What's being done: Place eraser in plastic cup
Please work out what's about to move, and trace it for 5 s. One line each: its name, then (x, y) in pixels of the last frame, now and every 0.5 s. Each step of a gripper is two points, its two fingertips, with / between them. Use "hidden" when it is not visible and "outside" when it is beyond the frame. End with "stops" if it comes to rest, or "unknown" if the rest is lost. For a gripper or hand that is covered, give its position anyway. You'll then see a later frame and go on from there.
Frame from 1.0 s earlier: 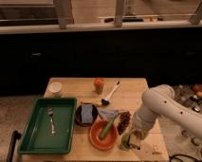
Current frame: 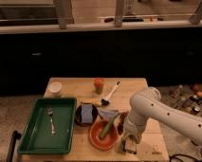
rectangular whiteboard eraser: (131, 140) (130, 139) (127, 137) stops
robot's right gripper: (129, 142)/(127, 141) (135, 144)/(120, 139) (140, 143)/(115, 136) (140, 142)/(115, 135) (141, 141)/(116, 133) (142, 136)/(118, 127) (142, 127)/(118, 118) stops

